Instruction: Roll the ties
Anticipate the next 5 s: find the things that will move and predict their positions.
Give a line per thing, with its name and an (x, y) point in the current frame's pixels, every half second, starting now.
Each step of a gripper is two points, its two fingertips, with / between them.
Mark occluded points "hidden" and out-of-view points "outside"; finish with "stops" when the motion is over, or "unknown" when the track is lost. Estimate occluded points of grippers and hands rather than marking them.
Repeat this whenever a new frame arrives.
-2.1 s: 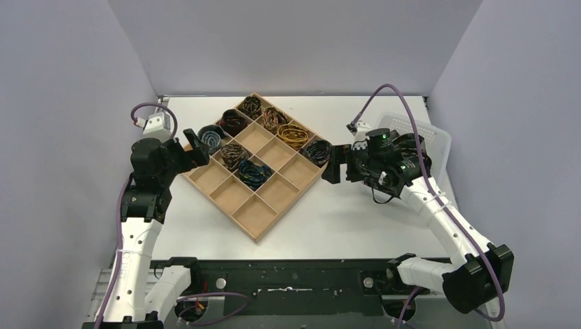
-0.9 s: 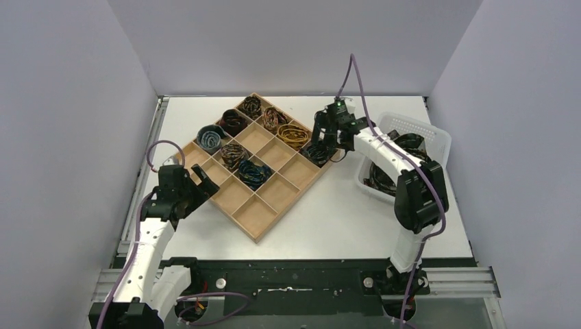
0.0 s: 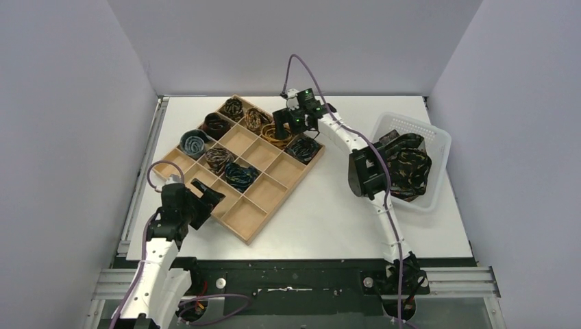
wooden compartment tray: (241, 164) (234, 166) (234, 166) (228, 161) (218, 151) (212, 145) stops
white plastic basket: (405, 161) (405, 161) (405, 161) (405, 161) (405, 161) (405, 161) (405, 161) (400, 155) (392, 145) (398, 143) (399, 142)
dark floral tie: (406, 167) (406, 167) (406, 167) (406, 167) (406, 167) (406, 167) (406, 167) (399, 161) (388, 151) (393, 150) (394, 147)
left gripper: (195, 179)/(224, 196) (192, 182)/(221, 198) (193, 181)/(221, 199) (201, 182)/(230, 201) (215, 184)/(244, 203) (233, 182)/(260, 202) (258, 173)/(281, 198) (271, 171)/(291, 198) (274, 175)/(292, 202) stops
right gripper: (279, 138)/(293, 134) (281, 132)/(298, 129) (296, 166)/(314, 164) (287, 179)/(304, 177) (280, 162)/(297, 160) (294, 148)/(310, 148) (335, 136)/(351, 140) (351, 127)/(367, 131) (348, 119)/(362, 120) (365, 125)/(379, 125) (374, 125)/(386, 126)

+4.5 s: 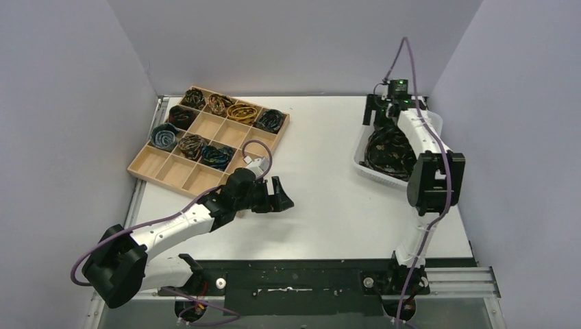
dark floral tie: (393, 150) (394, 148) (394, 145) (394, 144) (394, 142) (396, 140) (400, 129) (367, 147) (326, 171) (318, 195) (333, 198)
left gripper: (276, 177)/(293, 204) (273, 177)/(291, 204) (270, 176)/(288, 204) (267, 176)/(286, 203) (265, 175)/(284, 203) (263, 175)/(282, 202) (262, 175)/(281, 202) (254, 174)/(274, 199) (243, 172)/(265, 195) (237, 174)/(261, 195) (254, 177)/(272, 204)
right gripper: (365, 125)/(379, 125) (373, 125)/(386, 126) (381, 125)/(393, 127) (390, 127)/(400, 129) (397, 128)/(405, 130) (398, 123)/(403, 125) (408, 98)/(411, 101) (383, 122)/(387, 125) (351, 158)/(354, 162) (354, 189)/(358, 193) (370, 197)/(374, 200)

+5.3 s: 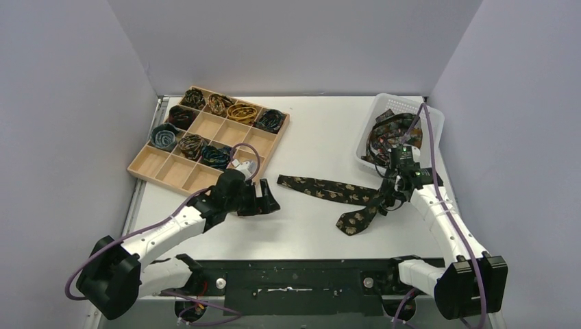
white plastic basket: (400, 137) (400, 137) (401, 135) (404, 130) (407, 126) stops
left gripper: (263, 179)/(280, 208) (267, 181)/(281, 211) (268, 184)/(280, 214) (262, 184)/(275, 213) (257, 183)/(271, 212) (255, 186)/(269, 214) (259, 188)/(271, 216) (263, 183)/(277, 210) (257, 180)/(273, 204) (256, 173)/(272, 197) (255, 167)/(272, 191)
right gripper: (379, 200)/(385, 203) (368, 183)/(380, 187) (361, 171)/(378, 175) (360, 167)/(376, 172) (358, 162)/(375, 169) (347, 165)/(365, 171) (333, 169)/(352, 174) (307, 152)/(325, 158) (282, 131)/(299, 139) (278, 130)/(295, 136) (274, 128)/(291, 134)

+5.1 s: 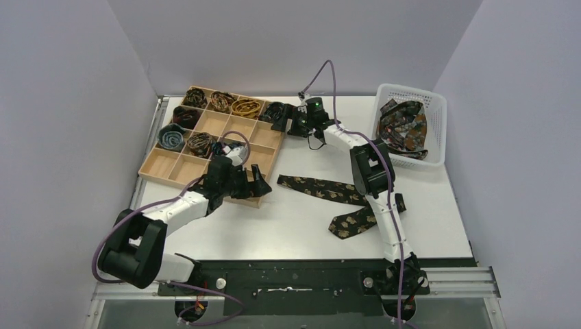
dark floral tie: (352, 201) (352, 201) (352, 201) (352, 201) (352, 201) (352, 201) (352, 201) (352, 201) (351, 201) (341, 209) (326, 215)
left gripper: (255, 165)/(271, 190) (264, 165)/(282, 189) (260, 160)/(279, 184) (252, 177)/(272, 204) (252, 189)/(272, 217) (245, 174)/(264, 199) (240, 163)/(259, 187) (240, 167)/(260, 192) (230, 171)/(257, 191) (227, 178)/(256, 199) (221, 185)/(251, 204)
right gripper: (273, 128)/(290, 134) (273, 126)/(290, 131) (271, 125)/(288, 130) (267, 136)/(284, 141) (258, 135)/(275, 141) (278, 126)/(298, 131) (302, 155)/(321, 155) (293, 183)/(308, 193) (285, 184)/(297, 198) (277, 205)/(285, 212) (260, 196)/(278, 215)

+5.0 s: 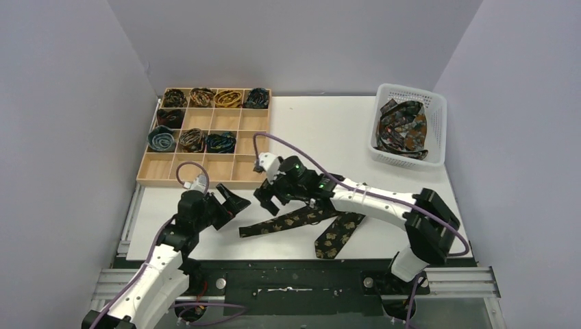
dark floral tie: (326, 215) (327, 215) (328, 215) (328, 215) (331, 209) (343, 184) (345, 183) (346, 181) (331, 180) (324, 188) (324, 195)
left gripper: (220, 185)/(251, 203) (235, 194)/(261, 217) (232, 196)/(256, 219) (231, 197)/(256, 220) (235, 199)/(260, 223) (240, 199)/(263, 224) (258, 192)/(276, 217) (268, 214)/(272, 220) (246, 212)/(246, 216) (231, 214)/(230, 219) (228, 216)/(227, 221)
right gripper: (257, 195)/(275, 214) (313, 221)/(327, 223) (313, 250)/(326, 249) (316, 254)/(325, 255) (334, 239)/(339, 242) (394, 189)/(397, 193) (406, 183)/(410, 187) (411, 174)/(415, 178) (398, 166)/(402, 170) (395, 177)/(404, 189) (375, 169)/(394, 183)

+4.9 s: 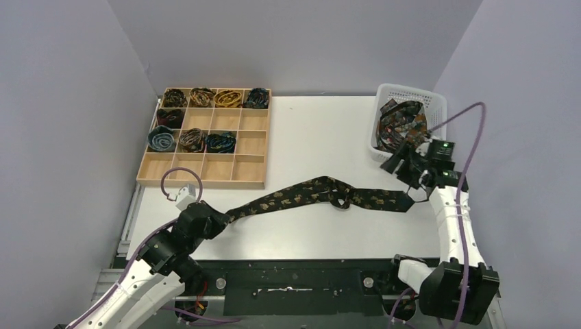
dark floral tie: (324, 195) (324, 195) (324, 195) (325, 200) (325, 208) (322, 204) stops
left gripper: (228, 216)/(227, 221) (231, 214)/(231, 219) (232, 214)/(231, 218) (233, 213)/(232, 217) (229, 211)/(230, 217) (206, 196)/(231, 212) (203, 188)/(232, 204) (209, 187)/(238, 203) stops
right gripper: (382, 167)/(402, 180) (323, 179)/(338, 201) (317, 192)/(332, 200) (316, 193)/(328, 199) (319, 201)/(327, 204) (322, 197)/(329, 197) (334, 184)/(351, 179) (326, 211)/(341, 209) (325, 216)/(337, 216) (324, 214)/(334, 216) (323, 209)/(333, 211)

